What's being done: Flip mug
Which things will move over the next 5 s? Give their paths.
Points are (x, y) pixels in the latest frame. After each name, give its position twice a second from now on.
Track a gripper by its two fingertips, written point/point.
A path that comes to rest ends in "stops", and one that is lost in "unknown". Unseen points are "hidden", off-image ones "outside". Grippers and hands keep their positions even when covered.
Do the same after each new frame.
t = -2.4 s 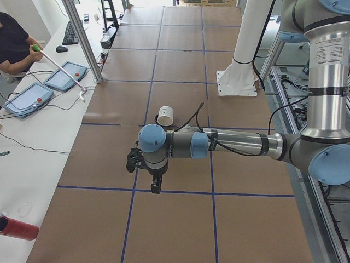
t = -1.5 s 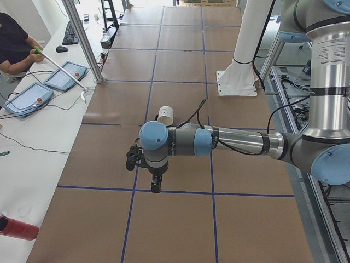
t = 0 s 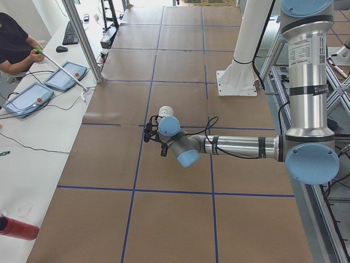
white mug with black handle: (165, 116) (165, 116) (165, 115) (165, 114) (166, 113) (166, 113) (165, 113) (163, 107) (160, 97) (157, 87) (160, 82)
robot's left gripper: (165, 149)/(167, 134) (164, 134)/(162, 120) (162, 126)/(162, 111) (165, 120)/(164, 106) (165, 117)/(164, 104) (165, 118)/(164, 105) (165, 115)/(165, 106) (165, 108)/(165, 107) (162, 98)/(162, 98) (155, 81)/(155, 80) (158, 72)/(158, 72)

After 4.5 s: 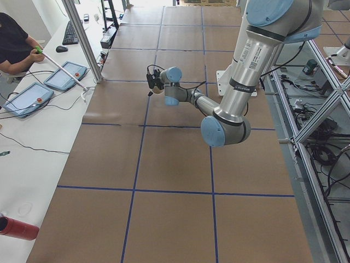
white mug with black handle: (157, 88) (159, 82) (162, 77) (164, 75) (167, 77) stops
robot's left gripper: (155, 82)/(155, 82) (158, 73)/(158, 72) (159, 70)/(159, 70) (164, 73)/(164, 72) (166, 74)/(166, 73) (167, 75)/(166, 75) (167, 74)/(166, 71) (166, 70)/(164, 62) (158, 74)/(158, 65) (146, 96)/(150, 85) (145, 151)/(155, 136)

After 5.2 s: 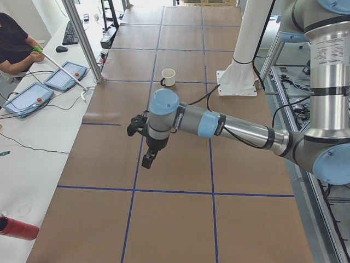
robot's left gripper: (149, 172)/(159, 155) (157, 198)/(165, 178) (160, 201)/(165, 180) (155, 196)/(161, 176) (154, 191)/(159, 171) (155, 188)/(160, 169) (162, 192)/(168, 173) (163, 188)/(170, 170) (163, 190)/(170, 171) (162, 190)/(167, 170) (157, 187)/(163, 167)

